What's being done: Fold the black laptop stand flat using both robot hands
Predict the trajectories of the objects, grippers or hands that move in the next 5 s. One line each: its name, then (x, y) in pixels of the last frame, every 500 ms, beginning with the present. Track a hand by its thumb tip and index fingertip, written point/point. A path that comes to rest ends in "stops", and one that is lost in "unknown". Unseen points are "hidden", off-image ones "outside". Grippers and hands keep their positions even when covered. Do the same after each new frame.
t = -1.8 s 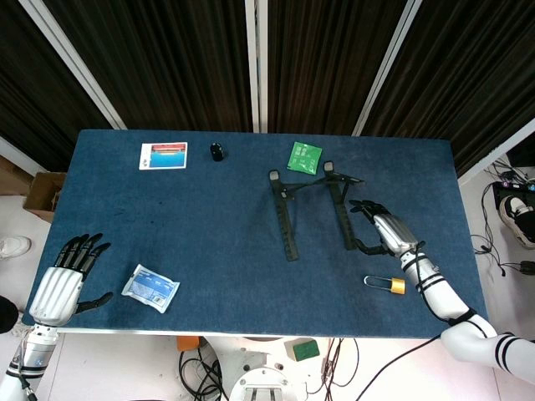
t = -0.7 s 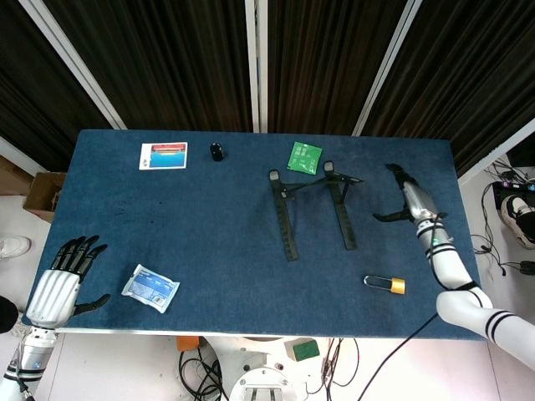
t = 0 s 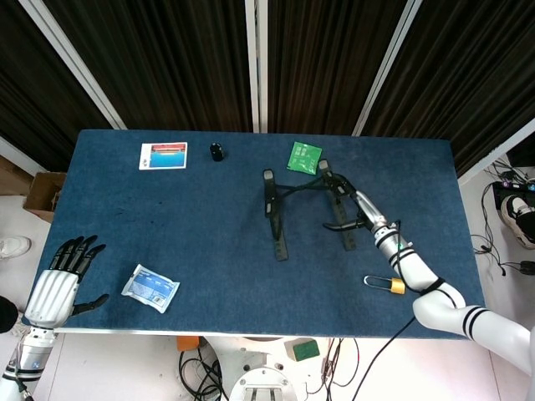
black laptop stand: (306, 205) (289, 213) (282, 216) (282, 216) (284, 209) (287, 197) (287, 193) stops
left robot hand: (109, 296)/(105, 246) (109, 296)/(105, 246) (110, 296)/(106, 246) (107, 297)/(103, 247) (104, 298)/(99, 248) (103, 297)/(98, 247) (101, 297)/(95, 247) (94, 301)/(86, 251) (89, 303)/(80, 253) (85, 304)/(76, 254) (89, 302)/(80, 252)
right robot hand: (324, 225)/(332, 176) (322, 255)/(322, 204) (339, 281)/(334, 227) (319, 290)/(307, 237) (295, 246)/(289, 196) (295, 210)/(298, 162) (285, 222)/(284, 172) (244, 221)/(240, 172) (226, 213)/(225, 170) (237, 201)/(242, 164) (264, 209)/(263, 186)

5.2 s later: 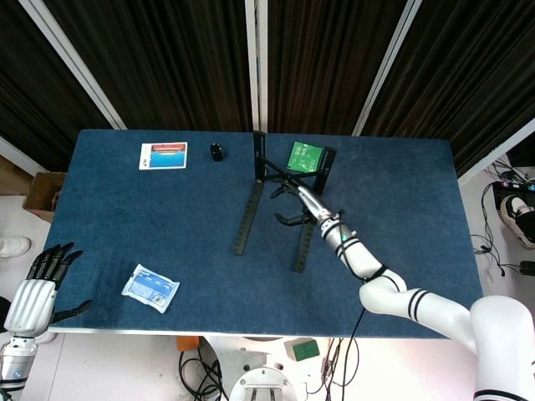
black laptop stand: (286, 191) (287, 190) (288, 190) (288, 190) (279, 202) (277, 210) (278, 211) (278, 211) (276, 220) (268, 257) (268, 258)
left robot hand: (91, 302)/(83, 251) (95, 302)/(88, 251) (94, 302)/(86, 252) (92, 304)/(84, 254) (90, 304)/(82, 254) (97, 295)/(95, 245) (137, 269)/(148, 222) (145, 269)/(157, 222) (145, 275)/(158, 228) (162, 271)/(178, 226) (194, 265)/(216, 225)
right robot hand: (275, 214)/(271, 197) (307, 204)/(305, 187) (321, 215)/(318, 197) (324, 189)/(339, 144) (304, 204)/(309, 174) (314, 254)/(305, 224) (325, 245)/(316, 213) (303, 229)/(290, 196) (278, 231)/(265, 211) (279, 269)/(261, 247) (306, 283)/(288, 260)

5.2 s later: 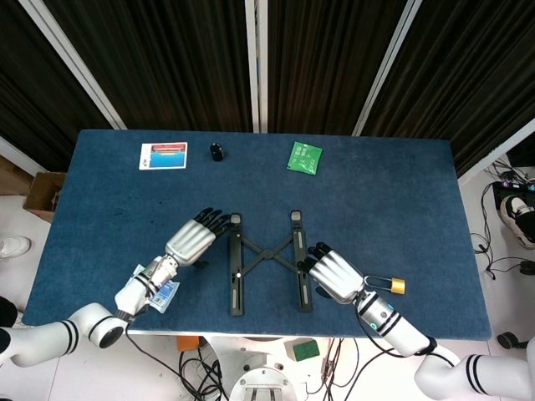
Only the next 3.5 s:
black laptop stand: (267, 259) (267, 259) (267, 259) (269, 261) (269, 261) (268, 261) (267, 256) (269, 247)
left robot hand: (207, 263)/(232, 224) (222, 262)/(246, 222) (229, 261)/(253, 223) (244, 260)/(266, 226) (234, 256)/(255, 216) (199, 251)/(213, 202) (178, 251)/(187, 198) (153, 251)/(157, 197)
right robot hand: (317, 289)/(298, 266) (319, 287)/(302, 267) (309, 283)/(293, 264) (292, 283)/(277, 263) (284, 285)/(261, 264) (273, 282)/(249, 266) (264, 277)/(246, 263) (270, 260)/(255, 243)

